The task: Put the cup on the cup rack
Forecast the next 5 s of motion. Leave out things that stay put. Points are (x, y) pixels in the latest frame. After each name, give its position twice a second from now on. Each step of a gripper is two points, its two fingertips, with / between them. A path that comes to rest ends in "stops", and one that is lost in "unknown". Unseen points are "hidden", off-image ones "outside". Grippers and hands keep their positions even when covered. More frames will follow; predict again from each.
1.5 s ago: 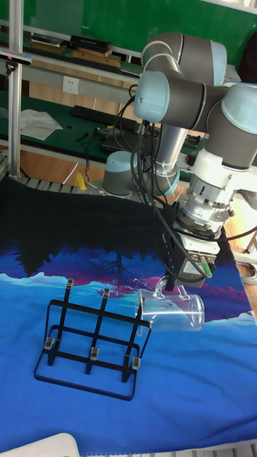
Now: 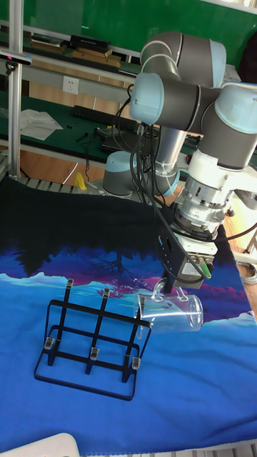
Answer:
clear glass mug: (168, 312) (167, 312) (167, 312) (166, 312) (164, 312) (163, 313) stops
black metal cup rack: (93, 341) (93, 342) (92, 342) (92, 342) (91, 343) (89, 344) (89, 344) stops
robot gripper: (167, 292)/(166, 286) (166, 292)/(165, 286) (164, 292)/(163, 287) (163, 292)/(162, 287) (162, 292)/(161, 287) (160, 293)/(159, 288) stops

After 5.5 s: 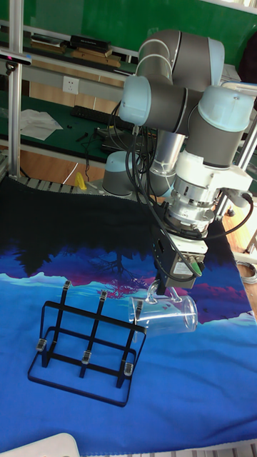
clear glass mug: (163, 314) (163, 315) (163, 316) (162, 317) (161, 318) (161, 319) (162, 320) (162, 321) (163, 322) (164, 323) (165, 324)
black metal cup rack: (88, 345) (87, 345) (87, 346) (86, 347) (84, 348) (84, 348) (84, 349) stops
robot gripper: (160, 294)/(159, 289) (160, 295)/(160, 290) (161, 295)/(160, 290) (159, 296)/(158, 291) (157, 297)/(156, 292) (158, 298)/(157, 293) (159, 299)/(158, 294) (159, 300)/(159, 294) (160, 300)/(159, 295) (161, 301)/(160, 296) (162, 302)/(161, 297)

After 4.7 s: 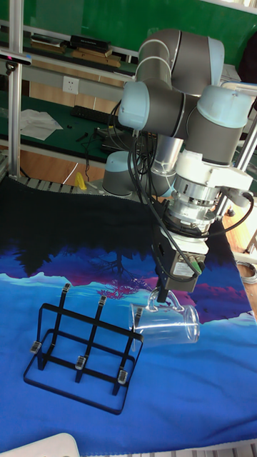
clear glass mug: (164, 324) (165, 325) (167, 326) (168, 327) (166, 326) (164, 325) (162, 324) (159, 323) (158, 322) (158, 321) (157, 320)
robot gripper: (161, 302)/(160, 296) (163, 303)/(162, 297) (165, 303)/(164, 298) (167, 304)/(166, 299) (163, 304)/(162, 299) (160, 304)/(159, 299) (156, 304)/(155, 298) (153, 306)/(153, 300) (152, 305)/(151, 300) (150, 304)/(150, 299) (149, 304)/(149, 298)

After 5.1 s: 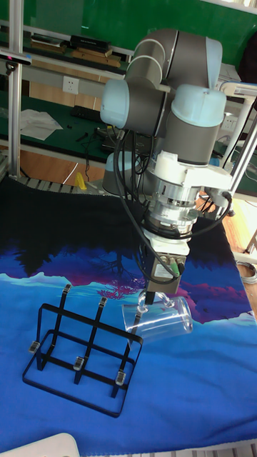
clear glass mug: (157, 320) (157, 320) (157, 320) (158, 320) (156, 318) (155, 317) (154, 315) (150, 314) (147, 313) (144, 312) (141, 313)
black metal cup rack: (83, 351) (82, 350) (82, 349) (82, 348) (82, 348) (82, 348) (82, 348) (81, 347) (80, 347) (79, 347) (77, 346)
robot gripper: (149, 304)/(149, 298) (150, 303)/(149, 298) (150, 303)/(150, 298) (150, 303)/(150, 298) (149, 302)/(148, 297) (147, 301)/(147, 296) (145, 300)/(145, 295) (140, 299)/(140, 294) (135, 298)/(135, 293) (130, 298)/(131, 293) (126, 299)/(126, 294)

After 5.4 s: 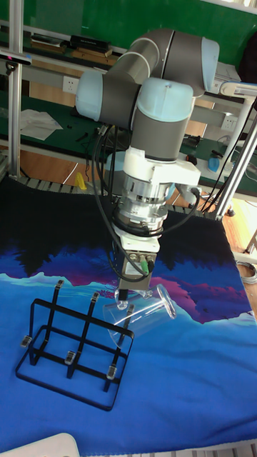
clear glass mug: (138, 313) (136, 312) (134, 311) (132, 311) (133, 311) (134, 312) (133, 313) (131, 313) (128, 312) (121, 310) (112, 306)
black metal cup rack: (75, 346) (73, 345) (71, 343) (69, 343) (69, 343) (69, 342) (69, 342) (68, 342) (65, 342) (60, 341) (52, 340)
robot gripper: (123, 300)/(123, 294) (121, 298)/(121, 293) (119, 297)/(120, 292) (117, 296)/(118, 291) (118, 296)/(119, 291) (118, 297)/(119, 292) (117, 297)/(118, 292) (115, 297)/(116, 292) (110, 297)/(112, 292) (102, 295)/(104, 290) (92, 293)/(94, 288)

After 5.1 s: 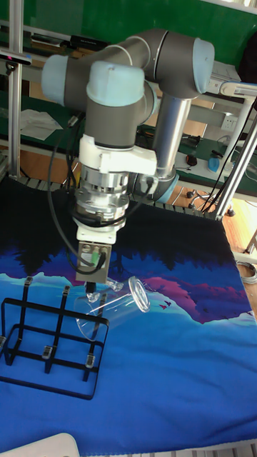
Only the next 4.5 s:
clear glass mug: (110, 306) (103, 305) (101, 306) (102, 307) (103, 307) (104, 307) (93, 310) (87, 311) (80, 313) (74, 314)
black metal cup rack: (51, 339) (45, 339) (44, 339) (45, 339) (45, 338) (46, 338) (41, 337) (37, 338) (32, 340) (27, 341)
robot gripper: (90, 292)/(92, 287) (81, 292)/(83, 287) (79, 292)/(82, 287) (79, 293)/(82, 288) (80, 294)/(84, 289) (82, 295)/(86, 290) (69, 299)/(72, 293) (62, 301)/(65, 296) (54, 305)/(57, 299) (46, 308)/(50, 303)

